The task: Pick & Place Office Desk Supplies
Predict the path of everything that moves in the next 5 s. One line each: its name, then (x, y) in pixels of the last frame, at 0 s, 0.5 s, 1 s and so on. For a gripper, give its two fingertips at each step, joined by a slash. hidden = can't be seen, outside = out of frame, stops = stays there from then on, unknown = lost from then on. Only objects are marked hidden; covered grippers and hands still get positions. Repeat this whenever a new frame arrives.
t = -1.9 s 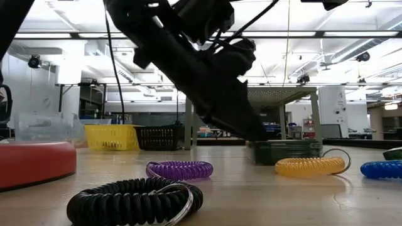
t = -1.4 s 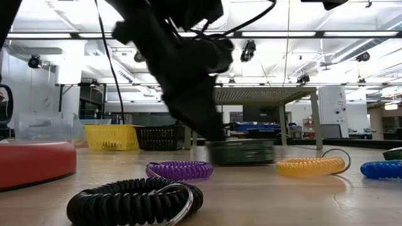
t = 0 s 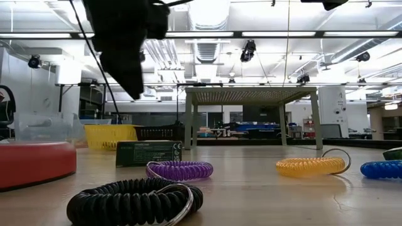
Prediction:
green and yellow cardboard box: (149, 154) (149, 154) (149, 154) (149, 154) (149, 154) (148, 152) (146, 148) (154, 141) (163, 133) (171, 143) (174, 151)
robot's left gripper: (138, 100)/(141, 94) (137, 101)/(139, 98) (137, 138)/(128, 135) (145, 132)/(136, 119) (138, 150)/(132, 138) (136, 153)/(132, 146) (136, 151)/(136, 150) (137, 151)/(137, 151) (141, 147)/(141, 147) (140, 146)/(140, 146) (133, 149)/(133, 149)

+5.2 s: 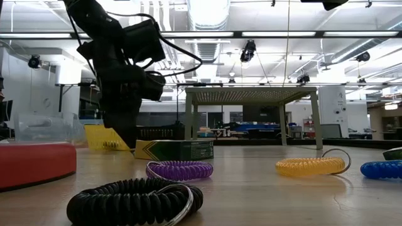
robot's left gripper: (133, 148)/(133, 147) (126, 140)/(128, 138) (122, 149)/(125, 146) (125, 148)/(129, 145) (137, 143)/(142, 140) (135, 142)/(140, 138) (151, 110)/(153, 106) (154, 104)/(155, 91) (141, 117)/(141, 99) (136, 130)/(138, 113) (125, 153)/(131, 139)

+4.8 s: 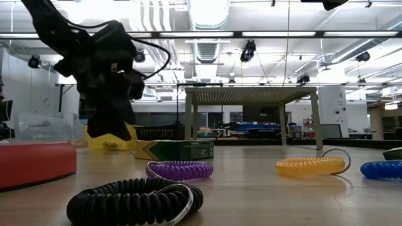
green and yellow cardboard box: (174, 151) (174, 151) (174, 151) (181, 151) (187, 151) (187, 151) (188, 151) (190, 151) (193, 151) stops
robot's left gripper: (128, 140)/(132, 125) (130, 156)/(136, 142) (130, 156)/(136, 144) (135, 160)/(142, 147) (141, 163)/(147, 152) (138, 157)/(145, 146) (140, 158)/(145, 150) (149, 162)/(153, 156) (154, 165)/(157, 159) (151, 165)/(153, 162) (148, 165)/(149, 161)

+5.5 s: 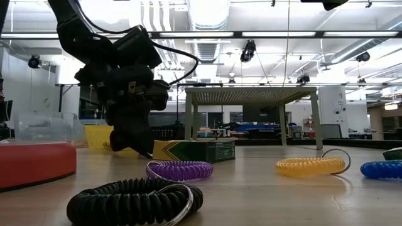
green and yellow cardboard box: (194, 151) (194, 151) (190, 145) (182, 135) (173, 126) (163, 113) (156, 89) (158, 84) (156, 70) (139, 92) (126, 117)
yellow plastic basket: (113, 137) (113, 137) (113, 137) (113, 137) (113, 137) (113, 137) (113, 137) (113, 137) (113, 137) (113, 137) (120, 128)
robot's left gripper: (142, 166)/(143, 161) (142, 165)/(142, 165) (147, 147)/(147, 147) (148, 120)/(148, 120) (147, 100)/(147, 100) (149, 82)/(149, 82) (152, 64)/(152, 64) (151, 63)/(151, 63) (155, 49)/(155, 49) (140, 72)/(140, 72) (126, 96)/(126, 96)

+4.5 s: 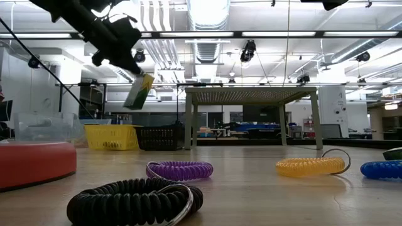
green and yellow cardboard box: (139, 92) (126, 117) (128, 121) (134, 117) (131, 119) (126, 123) (121, 127) stops
yellow plastic basket: (113, 137) (120, 128) (119, 129) (115, 135) stops
robot's left gripper: (140, 72)/(140, 72) (126, 96)/(126, 96) (128, 100)/(128, 100) (132, 98)/(132, 98) (128, 101)/(128, 101) (126, 104)/(133, 101) (133, 94)/(143, 88) (145, 80)/(152, 74) (158, 39)/(156, 32) (158, 9)/outside (156, 18)/(151, 7)

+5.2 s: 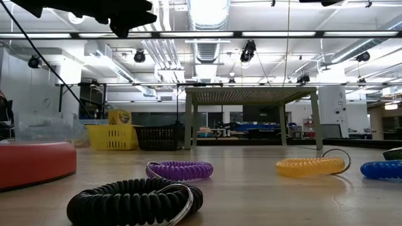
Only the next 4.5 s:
robot's left gripper: (156, 18)/(151, 7) (155, 24)/(149, 14) (154, 28)/(148, 19) (153, 30)/(147, 22) (152, 33)/(145, 25) (153, 30)/(147, 20) (153, 30)/(147, 21) (152, 34)/(146, 25) stops
robot's right gripper: outside outside outside outside outside outside outside (322, 2)/(319, 3) (399, 44)/(385, 47) outside/(398, 101)

